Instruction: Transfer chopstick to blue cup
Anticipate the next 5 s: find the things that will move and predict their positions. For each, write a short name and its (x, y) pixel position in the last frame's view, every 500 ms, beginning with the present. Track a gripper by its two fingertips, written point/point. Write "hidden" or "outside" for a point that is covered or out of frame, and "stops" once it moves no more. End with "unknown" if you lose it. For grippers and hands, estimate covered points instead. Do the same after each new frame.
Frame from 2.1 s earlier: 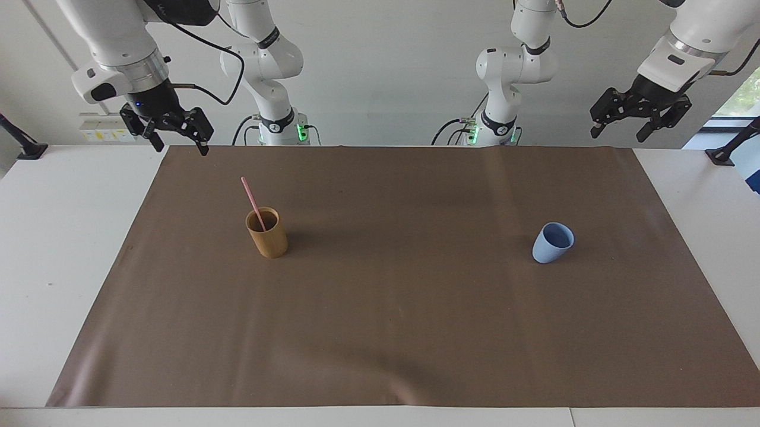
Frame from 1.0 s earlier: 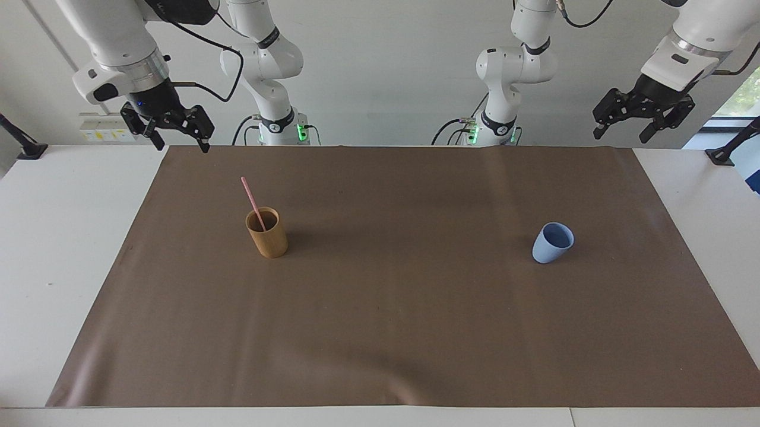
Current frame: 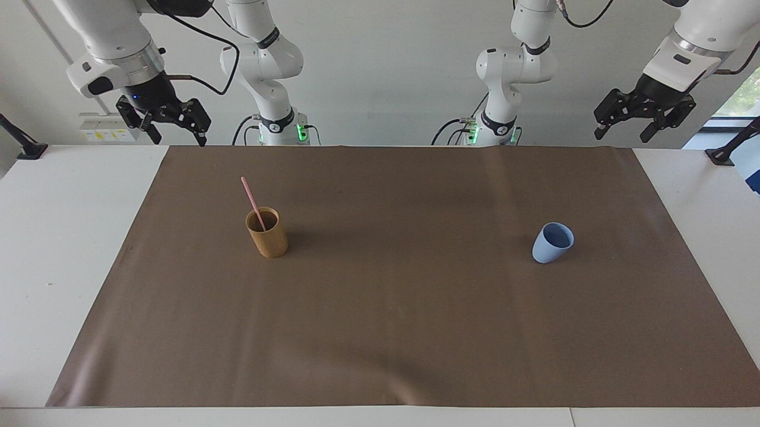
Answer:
pink chopstick: (258, 212) (258, 212) (258, 212) (258, 212) (258, 212) (258, 212) (258, 217) (256, 211) (256, 183) (283, 177) (297, 180)
blue cup: (552, 242) (552, 242) (552, 242) (552, 242) (552, 242) (552, 242) (553, 244) (546, 244) (496, 237) (424, 221) (404, 217)
robot's left gripper: (601, 136)/(644, 138) (605, 139)/(649, 141) (602, 146)/(645, 149) (593, 178)/(634, 180) (581, 218)/(617, 219) (561, 241)/(586, 241) (563, 249)/(571, 249) (562, 249)/(563, 249) (509, 244)/(510, 244) (432, 222)/(434, 222) (403, 223)/(404, 223)
robot's right gripper: (161, 141)/(203, 143) (172, 146)/(215, 146) (171, 145)/(214, 146) (190, 159)/(231, 157) (222, 189)/(257, 183) (236, 197)/(263, 192) (248, 196)/(251, 195) (244, 178)/(247, 177) (235, 145)/(238, 144) (277, 139)/(280, 138) (300, 149)/(303, 149)

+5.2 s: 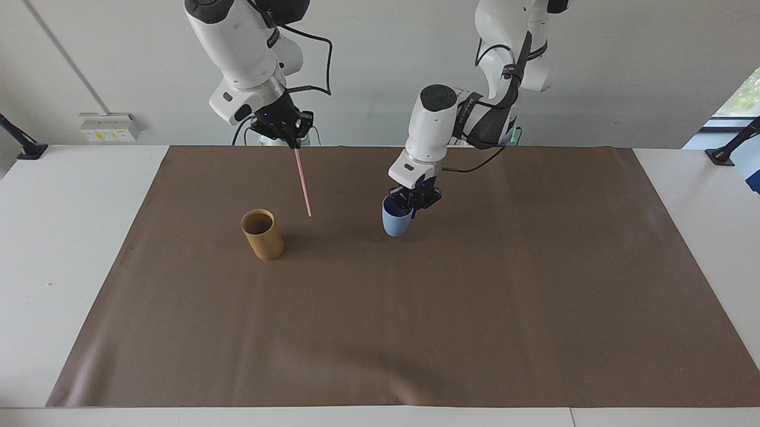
pink chopstick: (303, 181) (308, 185) (308, 185) (357, 180) (388, 182) (395, 186) (395, 196) (395, 202) stops
robot's left gripper: (403, 227)/(405, 227) (395, 228)/(411, 227) (411, 216)/(445, 217) (494, 198)/(533, 203) (562, 162)/(607, 167) (572, 157)/(617, 162) (580, 157)/(625, 162) stops
robot's right gripper: (300, 150)/(303, 150) (299, 150)/(303, 150) (305, 149)/(308, 148) (355, 142)/(358, 142) (388, 147)/(391, 148) (394, 155)/(397, 155) (394, 165)/(397, 165) (385, 168)/(401, 170) (369, 166)/(404, 169) (294, 164)/(334, 165) (219, 149)/(259, 152)

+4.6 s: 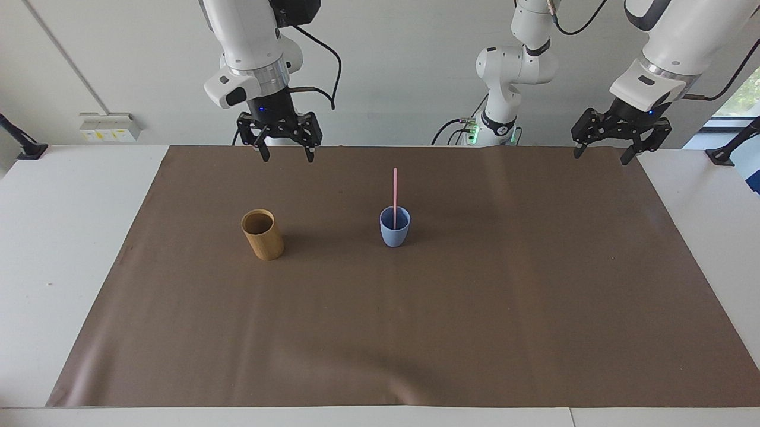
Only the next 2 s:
robot's right gripper: (272, 159)/(313, 160) (198, 149)/(238, 152) (148, 126)/(189, 131) (160, 131)/(202, 135) (162, 133)/(205, 137)

